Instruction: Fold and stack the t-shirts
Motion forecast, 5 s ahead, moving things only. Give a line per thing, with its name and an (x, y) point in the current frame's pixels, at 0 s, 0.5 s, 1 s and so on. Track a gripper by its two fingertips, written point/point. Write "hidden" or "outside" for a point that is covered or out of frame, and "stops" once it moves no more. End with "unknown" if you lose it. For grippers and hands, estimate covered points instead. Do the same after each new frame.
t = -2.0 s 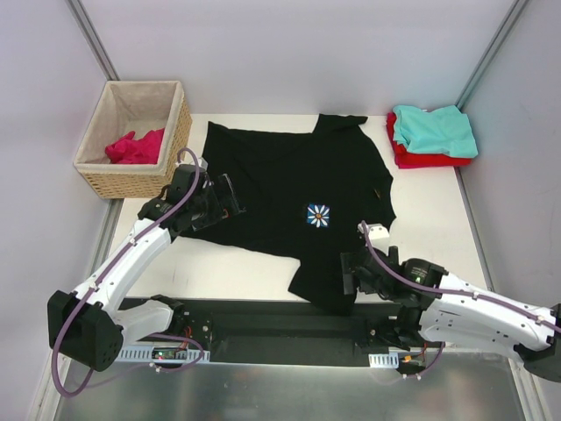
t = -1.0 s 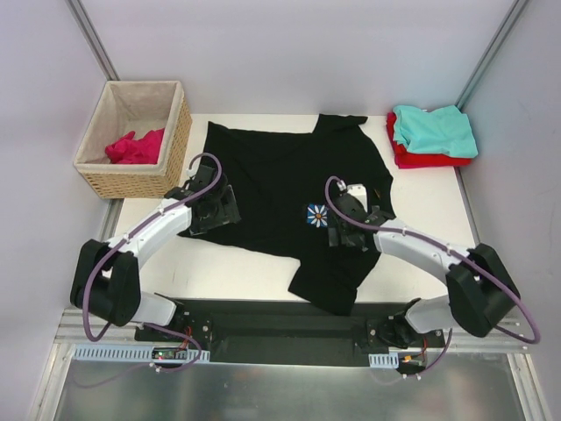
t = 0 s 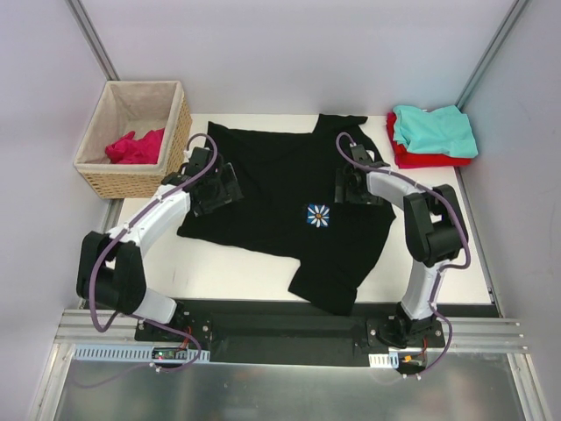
robot's left gripper: (213, 208)/(241, 198) (212, 204)/(239, 193) (210, 204)/(238, 193) (207, 204)/(235, 192) (206, 205)/(233, 194) (206, 204)/(233, 193) (208, 206)/(235, 194) (196, 252)/(222, 237) (186, 256)/(207, 236) (181, 250)/(197, 228) (182, 241)/(187, 233)
robot's right gripper: (344, 202)/(371, 204) (348, 192)/(374, 193) (349, 190)/(376, 190) (348, 185)/(374, 182) (348, 181)/(373, 178) (349, 175)/(375, 174) (360, 168)/(389, 169) (355, 220)/(383, 221) (357, 230)/(384, 228) (356, 236)/(383, 232) (355, 237)/(381, 233)

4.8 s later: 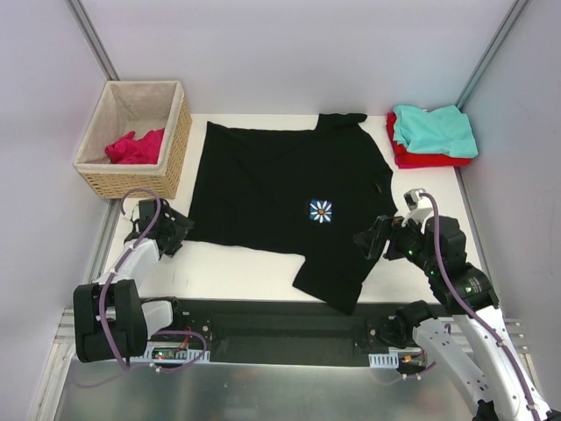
black t-shirt with daisy print: (301, 198) (301, 198) (301, 198) (301, 198) (301, 198) (301, 198) (301, 198) (300, 197) (299, 191) (297, 185) (297, 177)
robot's left gripper: (180, 244)/(191, 226) (183, 239)/(184, 237) (185, 237)/(185, 237) (187, 237)/(187, 236) (189, 236)/(189, 236) (189, 236)/(189, 236) (189, 236)/(189, 236) (190, 236)/(190, 236) (192, 236)/(192, 236) (185, 215)/(185, 214) (184, 202)/(184, 202)
robot's right gripper: (355, 237)/(382, 232) (354, 238)/(380, 233) (351, 263)/(376, 264) (347, 283)/(368, 293) (345, 300)/(366, 311) (345, 302)/(354, 305) (347, 301)/(350, 303) (348, 290)/(348, 290) (351, 249)/(351, 249) (376, 223)/(376, 223) (382, 207)/(382, 207)

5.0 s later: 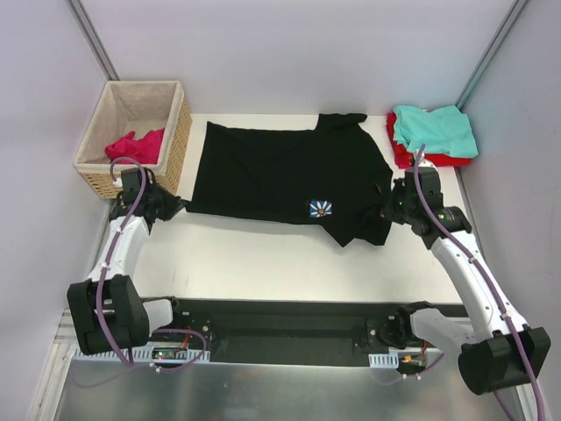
black t-shirt with daisy print: (297, 177) (296, 175) (297, 175) (297, 175) (296, 175) (295, 174) (298, 175) (301, 181) (304, 189) (306, 198) (307, 202)
wicker basket with cloth liner: (135, 140) (135, 140) (143, 135) (145, 134) (141, 138) stops
robot's left gripper: (184, 202)/(184, 202) (183, 190)/(184, 190) (199, 172)/(199, 172) (200, 172)/(200, 172) (188, 192)/(188, 191) (179, 197)/(179, 197) (199, 184)/(200, 183) (193, 219)/(193, 219) (192, 226)/(192, 226) (190, 230)/(190, 230) (192, 231)/(192, 231)
robot's right gripper: (382, 208)/(382, 208) (378, 189)/(378, 189) (374, 183)/(374, 183) (374, 183)/(374, 183) (373, 180)/(373, 180) (376, 181)/(376, 181) (385, 195)/(385, 195) (398, 233)/(398, 233) (403, 250)/(403, 250) (410, 262)/(410, 262) (399, 246)/(399, 246)

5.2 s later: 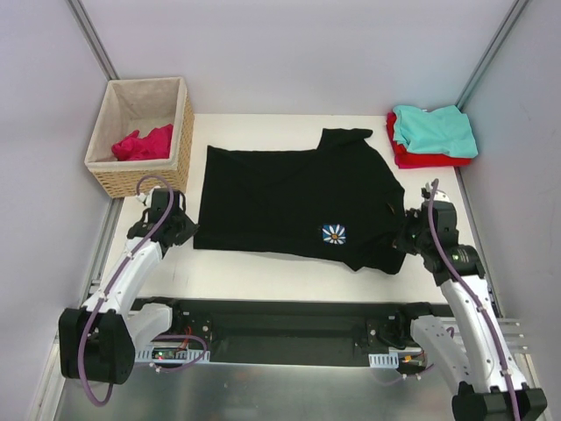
robot's left gripper: (193, 230)/(194, 229) (196, 216)/(196, 216) (196, 210)/(196, 210) (198, 211)/(198, 211) (189, 222)/(211, 203) (190, 219)/(213, 201) stops
robot's right gripper: (394, 236)/(394, 236) (398, 219)/(398, 219) (402, 214)/(402, 214) (401, 215)/(401, 215) (395, 213)/(395, 213) (389, 206)/(389, 206) (375, 193)/(375, 193) (366, 180)/(366, 180) (351, 176)/(375, 186) (338, 181)/(364, 188) (346, 217)/(366, 221)

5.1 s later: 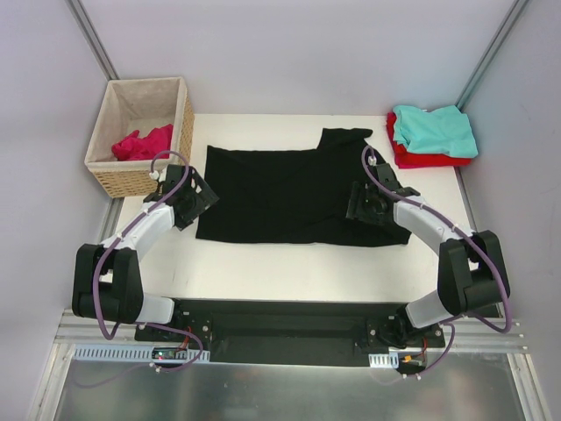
robot's left gripper: (192, 219)/(215, 201) (193, 220)/(215, 202) (193, 221)/(215, 203) (193, 221)/(215, 203) (193, 221)/(215, 203) (193, 221)/(215, 203) (193, 221)/(215, 203) (192, 221)/(215, 203) (192, 221)/(215, 203) (195, 220)/(217, 202) (218, 211)/(241, 196)
robot's right gripper: (347, 216)/(364, 219) (349, 220)/(358, 222) (352, 218)/(361, 220) (353, 222)/(361, 224) (354, 224)/(355, 225) (353, 220)/(353, 220) (342, 186)/(342, 186) (333, 183)/(333, 183) (318, 176)/(341, 182) (335, 175)/(362, 180) (343, 221)/(370, 225)

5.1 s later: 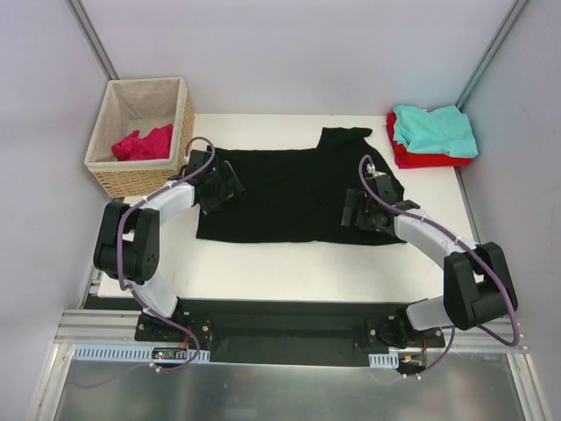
robot's left gripper: (223, 206)/(245, 192) (229, 205)/(247, 194) (217, 210)/(228, 202) (215, 209)/(226, 202) (216, 206)/(227, 199) (218, 208)/(221, 207) (219, 208)/(219, 208) (213, 209)/(214, 208) (209, 209)/(209, 208) (206, 205)/(206, 204) (205, 201)/(207, 200)

